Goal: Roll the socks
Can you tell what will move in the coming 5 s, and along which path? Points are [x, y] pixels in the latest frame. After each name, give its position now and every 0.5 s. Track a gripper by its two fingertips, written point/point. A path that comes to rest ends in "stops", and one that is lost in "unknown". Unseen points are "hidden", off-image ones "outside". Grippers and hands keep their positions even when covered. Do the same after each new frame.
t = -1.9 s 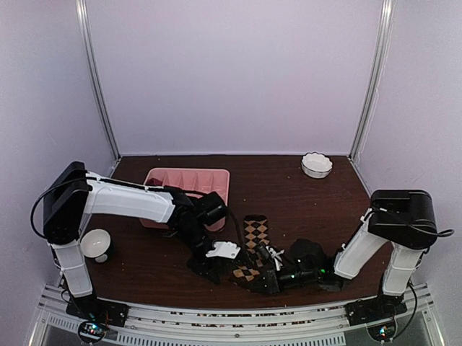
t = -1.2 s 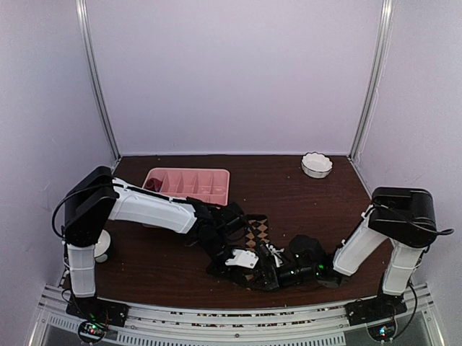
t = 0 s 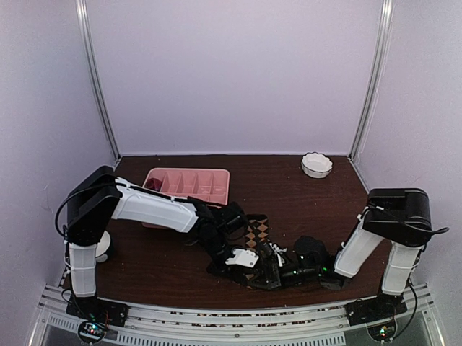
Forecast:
left gripper: [241, 285]/[248, 282] [238, 282]/[244, 279] [230, 288]/[238, 286] [231, 286]/[237, 286] [231, 285]/[237, 284] [230, 283]/[237, 281] [227, 281]/[234, 279] [224, 281]/[231, 276] [224, 284]/[233, 279] stops
right gripper: [248, 285]/[250, 281] [256, 283]/[258, 278] [286, 285]/[282, 276] [277, 298]/[273, 289] [252, 313]/[252, 304] [250, 311]/[251, 303] [250, 302]/[247, 295] [249, 294]/[242, 287] [245, 291]/[242, 284] [242, 288]/[243, 282] [247, 289]/[249, 283]

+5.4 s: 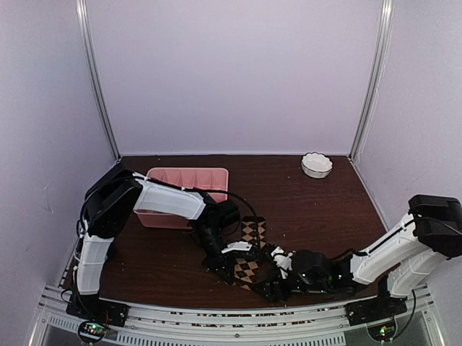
left gripper: [229, 284]/[235, 280] [227, 284]/[234, 282] [230, 283]/[235, 281] [229, 282]/[235, 280] [226, 283]/[233, 279] [218, 267]/[228, 264] [215, 262]/[225, 261] [220, 276]/[229, 273] [226, 287]/[233, 281] [231, 286]/[237, 280] [235, 287]/[241, 281]
right gripper: [252, 290]/[253, 284] [268, 295]/[265, 285] [253, 313]/[251, 305] [252, 306]/[251, 298] [249, 294]/[246, 287] [244, 286]/[243, 281] [242, 286]/[244, 281] [243, 287]/[245, 281] stops

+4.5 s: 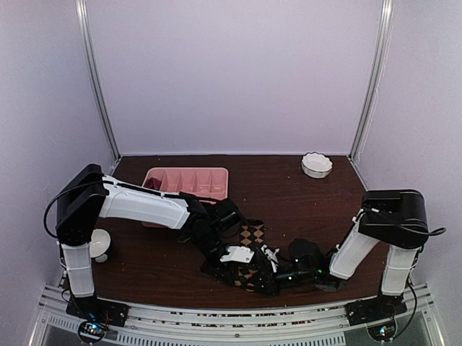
left gripper: [231, 285]/[238, 280] [235, 287]/[241, 282] [238, 287]/[244, 282] [233, 282]/[238, 279] [234, 281]/[240, 279] [234, 281]/[240, 279] [232, 279]/[239, 276] [228, 276]/[236, 273] [222, 276]/[229, 273] [229, 279]/[236, 275] [235, 281]/[242, 276]
right gripper: [245, 288]/[248, 281] [246, 287]/[248, 281] [248, 288]/[249, 282] [261, 301]/[258, 294] [268, 313]/[263, 305] [257, 301]/[255, 293] [253, 291]/[249, 284] [248, 285]/[243, 278] [240, 283]/[239, 278] [241, 283]/[242, 278] [249, 287]/[250, 281]

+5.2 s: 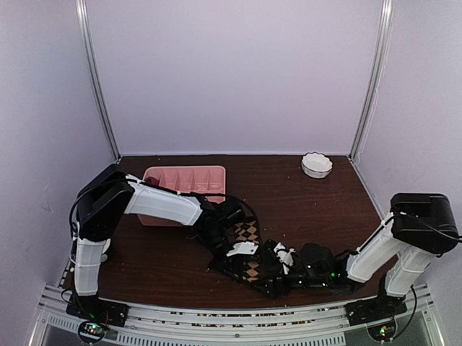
left gripper: [238, 281]/[244, 277] [238, 281]/[244, 277] [238, 280]/[244, 276] [237, 279]/[244, 276] [235, 278]/[242, 275] [229, 275]/[237, 272] [217, 267]/[224, 265] [215, 270]/[222, 267] [222, 283]/[229, 279] [227, 279]/[234, 275] [232, 275]/[238, 271]
right gripper: [252, 288]/[253, 282] [254, 295]/[254, 289] [256, 302]/[255, 295] [257, 307]/[255, 299] [256, 300]/[254, 293] [248, 288]/[244, 281] [238, 282]/[236, 277] [237, 283]/[237, 277] [240, 282]/[240, 276] [246, 281]/[247, 276] [256, 280]/[257, 274]

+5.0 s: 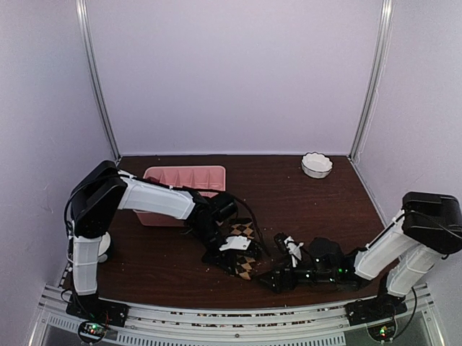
left gripper: [232, 275]/[238, 271] [232, 275]/[239, 273] [231, 275]/[238, 273] [226, 272]/[233, 269] [220, 269]/[228, 265] [211, 249]/[223, 246] [208, 240]/[221, 238] [216, 259]/[227, 257] [224, 277]/[233, 275] [227, 276]/[235, 273] [229, 276]/[237, 272]
right gripper: [253, 280]/[255, 275] [294, 270]/[291, 258] [264, 298]/[259, 289] [256, 291]/[250, 283] [248, 284]/[242, 276] [239, 281]/[236, 275] [233, 280]/[232, 275] [234, 278]/[234, 273] [235, 277]/[236, 272] [250, 275]/[251, 270] [266, 274]/[265, 269]

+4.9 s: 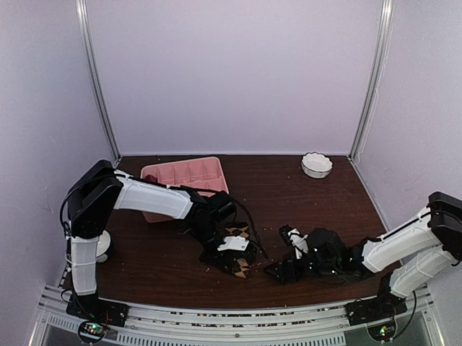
brown argyle sock: [238, 252] [237, 257] [235, 259] [233, 259] [231, 258] [228, 257] [225, 258] [225, 258] [226, 259] [229, 259] [230, 260]
left gripper: [230, 275]/[238, 271] [224, 281]/[232, 278] [223, 282]/[230, 279] [219, 277]/[227, 274] [214, 270]/[222, 267] [209, 267]/[217, 263] [208, 270]/[216, 267] [211, 274]/[220, 271] [216, 276]/[225, 272] [222, 277]/[229, 272] [222, 279]/[229, 275]
right gripper: [265, 273]/[264, 268] [273, 278]/[270, 272] [261, 294]/[259, 287] [249, 298]/[247, 291] [242, 291]/[238, 284] [233, 284]/[229, 278] [226, 281]/[226, 275] [226, 278]/[227, 273] [234, 277]/[235, 272] [251, 277]/[251, 272] [261, 278]/[258, 272]

